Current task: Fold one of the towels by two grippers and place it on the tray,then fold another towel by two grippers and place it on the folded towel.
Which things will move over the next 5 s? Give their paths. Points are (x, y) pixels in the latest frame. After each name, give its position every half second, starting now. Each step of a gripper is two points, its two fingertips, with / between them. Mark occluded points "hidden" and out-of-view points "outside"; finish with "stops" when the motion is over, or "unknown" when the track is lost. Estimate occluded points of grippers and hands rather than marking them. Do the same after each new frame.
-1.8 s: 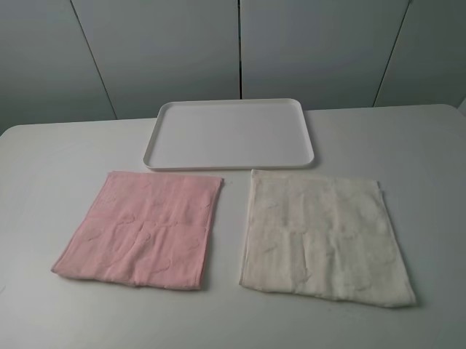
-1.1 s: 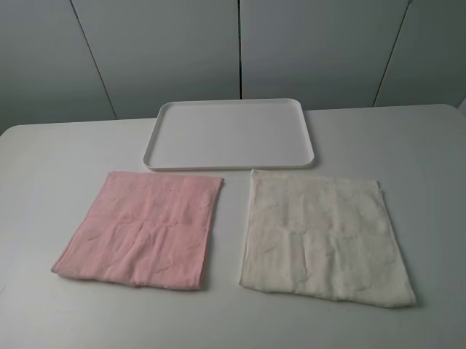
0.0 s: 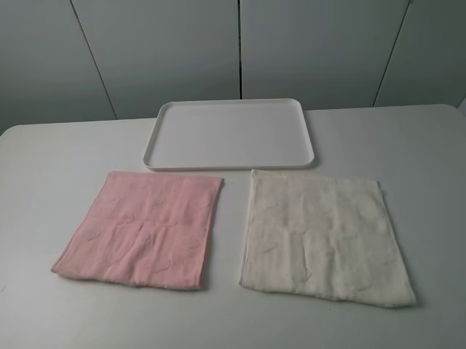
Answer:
left gripper: outside outside (58, 128)/(29, 137) (134, 128)/(127, 149) (213, 179)/(215, 201) (256, 246)/(255, 261) (257, 263)/(256, 278) (247, 280)/(245, 298) stops

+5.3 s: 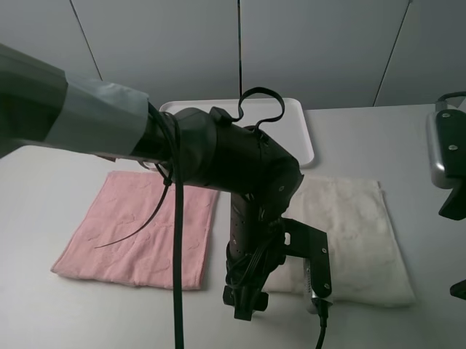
left gripper: (248, 278)/(245, 297) (248, 278)/(245, 297) (248, 278)/(245, 297) (248, 278)/(245, 297) (248, 278)/(245, 297) (248, 278)/(245, 297) (248, 278)/(245, 296) (248, 278)/(246, 294) (251, 276)/(250, 287) (252, 273)/(252, 280) (253, 269)/(252, 272)
right gripper: (451, 292)/(440, 214) (437, 323)/(421, 249) (429, 337)/(431, 269) (424, 339)/(420, 274) (419, 337)/(413, 277) (408, 314)/(394, 275) (404, 306)/(394, 275) (395, 282)/(395, 273) stops

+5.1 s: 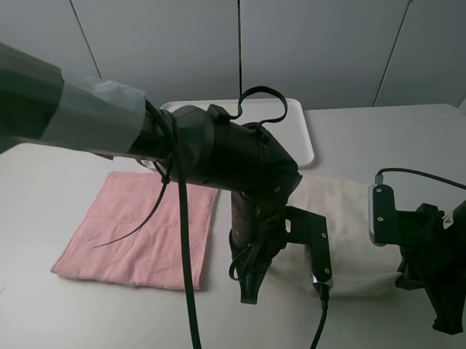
cream towel: (322, 234) (323, 221) (322, 204) (328, 206) (329, 203) stops
left gripper: (253, 268)/(253, 270) (260, 221)/(261, 223) (264, 183)/(266, 186) (261, 173)/(264, 176) (261, 173)/(272, 181) (260, 171)/(279, 184) (237, 167)/(273, 183) (229, 182)/(268, 196) (222, 193)/(262, 205) (224, 185)/(263, 199) (224, 187)/(262, 201)
right gripper: (397, 281)/(398, 274) (393, 248)/(396, 242) (382, 204)/(384, 199) (381, 199)/(385, 195) (380, 197)/(393, 193) (378, 194)/(402, 189) (364, 184)/(414, 177) (365, 180)/(423, 177) (382, 179)/(441, 180) (374, 195)/(431, 195) (373, 193)/(430, 193)

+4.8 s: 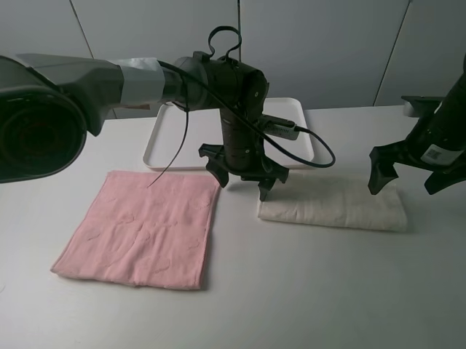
cream towel: (330, 201) (330, 201) (330, 201) (330, 201) (330, 201) (330, 201) (330, 201) (330, 200) (328, 195) (314, 194) (304, 193)
right gripper: (373, 194)/(430, 194) (373, 193)/(430, 192) (373, 198)/(428, 196) (371, 208)/(425, 205) (373, 215)/(416, 213) (376, 216)/(402, 215) (379, 214)/(386, 210) (379, 211)/(386, 206) (375, 193)/(381, 189) (346, 177)/(354, 174) (322, 173)/(330, 174)

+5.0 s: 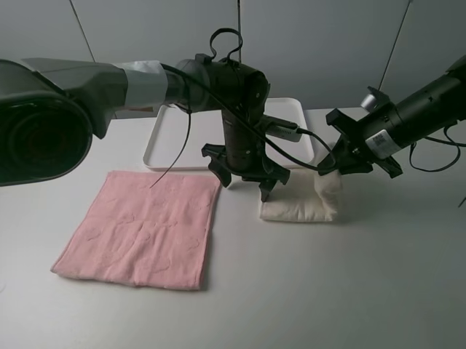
cream towel: (303, 193) (296, 192) (293, 192) (291, 192) (290, 192) (290, 191) (290, 190) (291, 190) (291, 190) (289, 189) (278, 164)
left gripper: (226, 187)/(264, 201) (225, 190)/(263, 201) (224, 189)/(262, 199) (223, 189)/(261, 197) (222, 183)/(260, 189) (218, 158)/(255, 164) (215, 134)/(250, 138) (215, 127)/(251, 130) (217, 128)/(254, 131) (220, 128)/(256, 130) (205, 110)/(240, 110)
right gripper: (320, 173)/(328, 174) (301, 172)/(306, 177) (295, 172)/(301, 178) (290, 173)/(296, 179) (286, 170)/(294, 178) (287, 157)/(300, 171) (287, 144)/(305, 164) (297, 159)/(319, 178) (298, 178)/(322, 193) (298, 186)/(312, 194) (291, 156)/(298, 161)

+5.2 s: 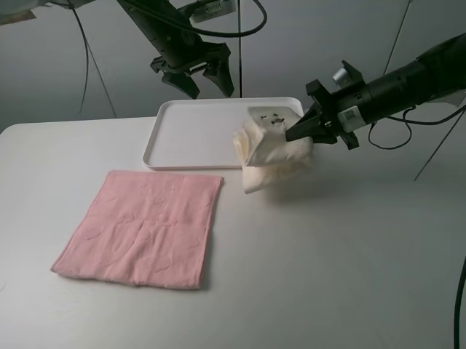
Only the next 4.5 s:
cream towel: (273, 148) (246, 91) (240, 105) (235, 118) (233, 125) stops
left gripper: (195, 98)/(229, 97) (153, 69)/(183, 65) (146, 69)/(176, 65) (138, 70)/(168, 65) (132, 72)/(162, 68) (126, 76)/(156, 74) (120, 79)/(150, 80) (97, 121)/(123, 126) (67, 181)/(84, 192) (36, 240)/(46, 257)
right gripper: (286, 137)/(293, 142) (257, 76)/(263, 81) (251, 94)/(258, 99) (245, 112)/(252, 117) (254, 108)/(266, 113) (278, 81)/(302, 84) (302, 54)/(337, 56) (285, 89)/(315, 87) (248, 155)/(264, 148) (211, 220)/(214, 208)

